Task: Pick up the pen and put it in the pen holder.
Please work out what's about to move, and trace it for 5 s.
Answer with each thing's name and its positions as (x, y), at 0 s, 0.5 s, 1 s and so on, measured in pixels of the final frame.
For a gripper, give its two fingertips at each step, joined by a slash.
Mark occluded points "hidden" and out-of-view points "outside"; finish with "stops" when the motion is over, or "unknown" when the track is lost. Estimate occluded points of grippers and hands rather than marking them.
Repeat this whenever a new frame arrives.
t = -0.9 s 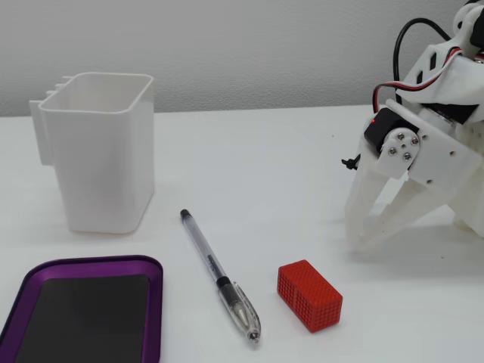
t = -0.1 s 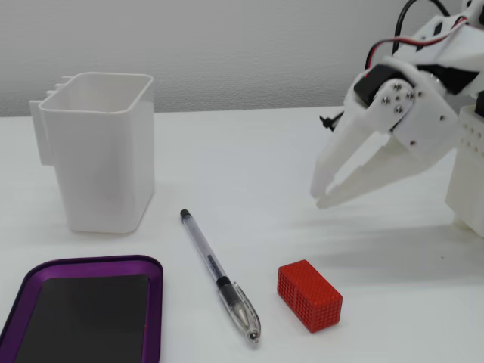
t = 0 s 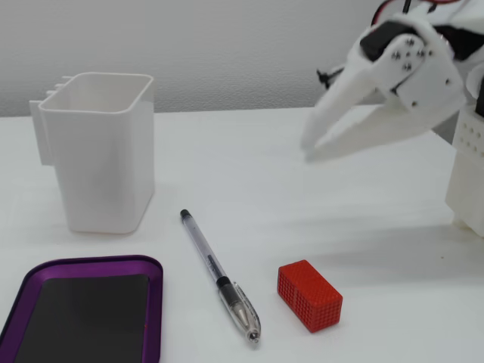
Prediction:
clear pen with black grip: (220, 276) (220, 276) (220, 276) (220, 276) (220, 276) (229, 276) (225, 194) (157, 93) (56, 16) (44, 18) (34, 32)
white robot gripper: (305, 147)/(308, 160) (227, 198)/(277, 204) (187, 232)/(250, 230) (190, 276)/(251, 271) (204, 288)/(253, 283) (219, 291)/(252, 286) (215, 201)/(243, 204) outside outside (17, 9)/(23, 20) (9, 7)/(18, 14)

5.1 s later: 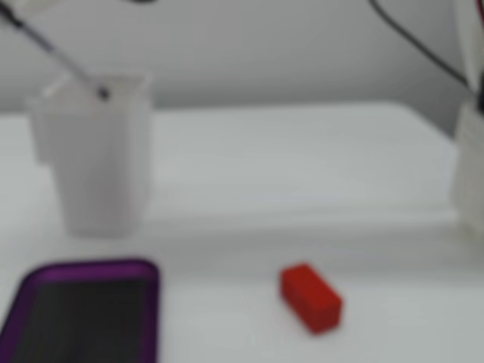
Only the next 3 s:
clear pen with black grip: (32, 35) (65, 116) stops
white robot gripper: (8, 6)/(17, 13) (0, 0)/(41, 17) (114, 80)/(154, 97) (228, 160)/(267, 177) (323, 227)/(355, 247) (343, 239)/(349, 247) (343, 237)/(347, 246)

